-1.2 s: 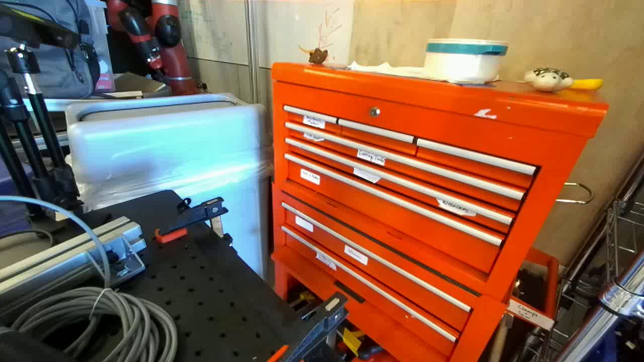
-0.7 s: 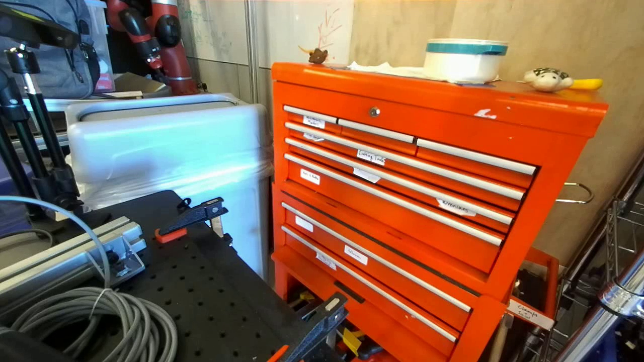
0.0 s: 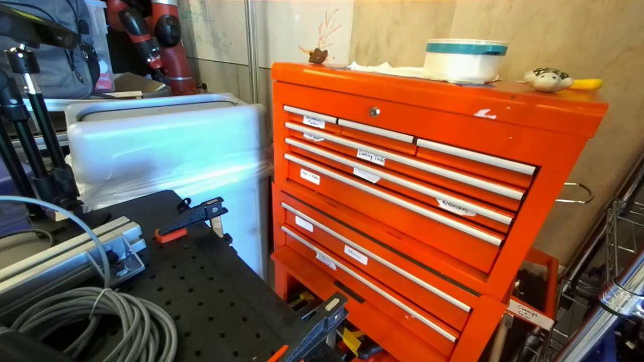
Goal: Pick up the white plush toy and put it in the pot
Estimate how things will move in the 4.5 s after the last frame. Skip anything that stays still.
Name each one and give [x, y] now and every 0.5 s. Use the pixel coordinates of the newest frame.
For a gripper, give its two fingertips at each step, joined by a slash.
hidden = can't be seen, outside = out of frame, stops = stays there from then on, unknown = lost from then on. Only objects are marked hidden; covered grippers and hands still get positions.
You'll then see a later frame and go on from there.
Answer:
white spotted plush toy: [548, 79] [548, 79] [548, 79] [548, 79] [548, 79] [544, 65] hidden hidden [457, 19] hidden
black robot gripper: outside [570, 0]/[599, 12] [566, 18]/[595, 36] [562, 37]/[592, 62] [543, 70]/[567, 90] [538, 77]/[548, 86] [522, 50]/[528, 55] [498, 13]/[504, 16] [459, 37]/[465, 40] [462, 9]/[478, 25]

